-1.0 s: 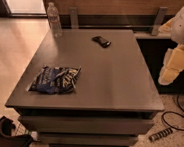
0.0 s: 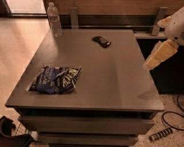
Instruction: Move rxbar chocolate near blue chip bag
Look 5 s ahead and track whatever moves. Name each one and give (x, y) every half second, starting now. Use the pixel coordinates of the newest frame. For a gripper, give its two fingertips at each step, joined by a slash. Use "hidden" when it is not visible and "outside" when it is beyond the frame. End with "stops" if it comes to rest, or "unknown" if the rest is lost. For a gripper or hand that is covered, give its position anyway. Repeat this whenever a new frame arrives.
white gripper with yellow fingers: (145, 67)/(158, 24) (130, 60)/(148, 26) (116, 47)/(141, 22) (115, 44)/(140, 22) (111, 43)/(135, 24) (106, 45)/(128, 27) (101, 46)/(121, 31) (99, 47)/(118, 33) (97, 47)/(116, 35) (100, 44)/(113, 36) (104, 41)/(110, 36)

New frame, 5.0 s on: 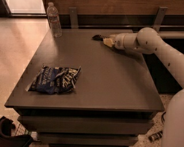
black rxbar chocolate bar: (102, 39) (102, 39) (102, 39) (102, 39) (102, 39) (110, 33) (119, 27) (123, 27) (122, 32) (114, 49) (105, 67)
white gripper with yellow fingers: (104, 41)/(110, 36) (104, 41)/(110, 36) (104, 41)/(110, 36) (104, 41)/(110, 36) (104, 41)/(110, 36) (113, 34)/(119, 30) (122, 28)/(129, 23) (127, 28)/(133, 23) (127, 34)/(132, 28) (118, 51)/(123, 43) (109, 70)/(113, 59)

